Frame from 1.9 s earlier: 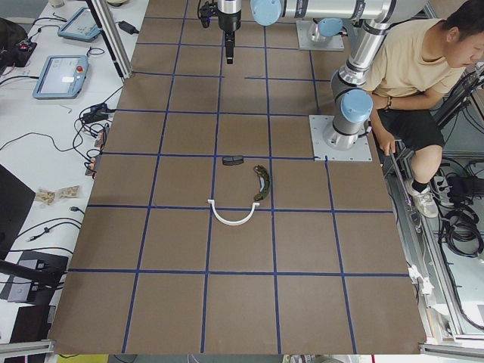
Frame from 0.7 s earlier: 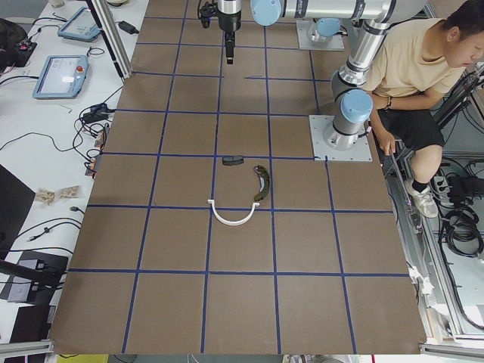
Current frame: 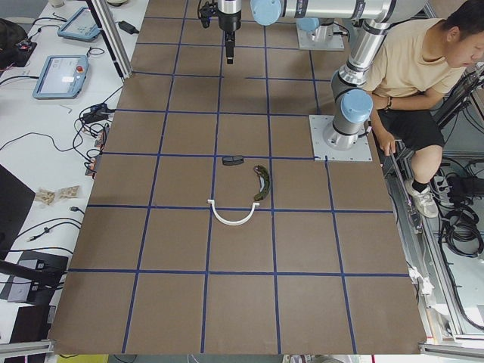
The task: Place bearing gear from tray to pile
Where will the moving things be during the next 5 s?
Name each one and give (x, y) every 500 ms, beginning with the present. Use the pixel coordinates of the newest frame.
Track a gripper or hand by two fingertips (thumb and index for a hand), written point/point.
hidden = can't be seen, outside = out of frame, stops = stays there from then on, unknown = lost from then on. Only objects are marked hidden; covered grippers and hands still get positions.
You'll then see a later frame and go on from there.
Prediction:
hand on the left: (394, 151)/(388, 155) (394, 151)/(388, 155) (414, 115)/(416, 116) (446, 59)/(460, 54) (446, 57)/(461, 52) (445, 56)/(461, 51) (445, 55)/(461, 49) (446, 55)/(462, 49) (412, 89)/(412, 93) (393, 108)/(385, 117) (394, 108)/(387, 117)
hand on the right: (368, 97)/(363, 102) (368, 97)/(363, 102) (368, 97)/(363, 102) (368, 97)/(363, 102) (368, 97)/(363, 102) (368, 97)/(363, 102) (368, 97)/(363, 102) (368, 97)/(363, 102) (374, 101)/(369, 107) (382, 105)/(377, 113) (390, 108)/(386, 119)
robot's right gripper: outside outside outside outside outside outside outside (233, 21)/(233, 20) (228, 58)/(229, 57) (226, 66)/(227, 63) (217, 46)/(221, 37)

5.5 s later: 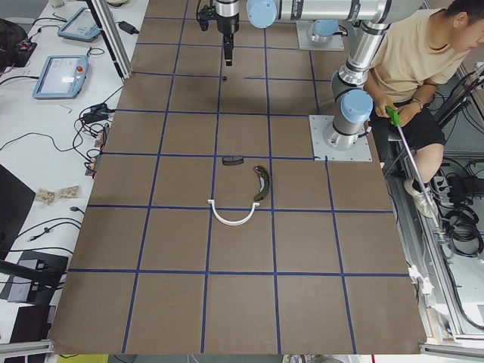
small black bearing gear: (224, 78) (224, 78) (224, 78) (224, 78) (225, 80) (224, 83) (220, 85) (215, 88) (214, 117) (214, 148) (215, 168)
hand on the left: (396, 109)/(389, 116) (413, 103)/(409, 115) outside outside outside (482, 107)/(480, 117) (480, 110)/(477, 119) (477, 113)/(474, 121) (475, 113)/(472, 121) stops
hand on the right: (398, 112)/(396, 124) (400, 108)/(395, 119) (416, 81)/(414, 90) (435, 50)/(435, 59) outside outside outside outside outside outside outside
robot's left gripper: (229, 66)/(229, 52) (227, 62)/(228, 47) (229, 70)/(229, 57) (226, 81)/(226, 69) (225, 84)/(224, 72) (226, 84)/(224, 74) (224, 80)/(223, 77) (216, 88)/(216, 85) (209, 121)/(210, 117) (212, 155)/(212, 150) (217, 172)/(218, 168)
robot's right gripper: (220, 1)/outside outside outside outside outside outside outside outside outside outside outside

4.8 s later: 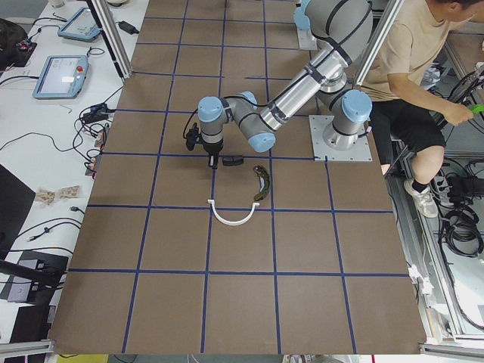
hand on the left: (471, 111)/(468, 119) (476, 111)/(473, 120) (480, 111)/(478, 121) (482, 110)/(481, 122) outside outside outside outside outside outside (482, 99)/(480, 111)
robot's left gripper: (215, 168)/(216, 163) (219, 175)/(220, 169) (217, 161)/(219, 144) (215, 135)/(216, 117) (215, 123)/(216, 107) (217, 121)/(217, 106) (218, 116)/(217, 99) (208, 98)/(209, 83) (200, 78)/(204, 65) (197, 73)/(199, 61) (201, 77)/(202, 66)
robot's right gripper: outside outside (226, 0)/outside (227, 34)/(227, 32) (229, 56)/(230, 55) (225, 54)/(227, 47) (214, 9)/outside outside outside stops

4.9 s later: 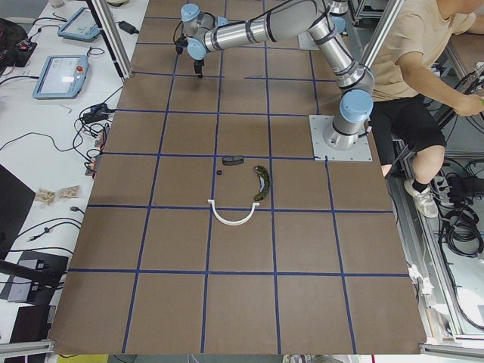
small black bearing gear: (200, 76) (199, 76) (199, 76) (198, 76) (199, 105) (199, 133) (204, 160) (211, 181) (214, 180) (218, 179) (219, 179)
hand on the left: (482, 99)/(480, 111) outside outside outside outside outside outside (479, 88)/(480, 100) (473, 88)/(475, 100) (468, 88)/(470, 100) outside
robot's left gripper: (200, 77)/(202, 66) (202, 78)/(203, 69) (203, 77)/(203, 74) (199, 78)/(199, 75) (194, 95)/(195, 91) (199, 129)/(200, 126) (207, 168)/(209, 163) (217, 180)/(218, 175) (220, 180)/(222, 174) (214, 173)/(219, 154) (207, 125)/(211, 107)

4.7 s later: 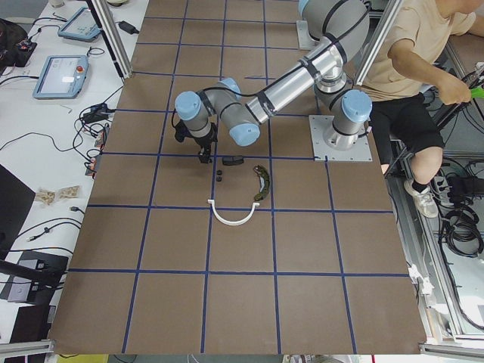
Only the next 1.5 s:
robot's left gripper: (211, 161)/(216, 142) (207, 108)/(211, 91) (217, 56)/(222, 41) (222, 49)/(228, 34)

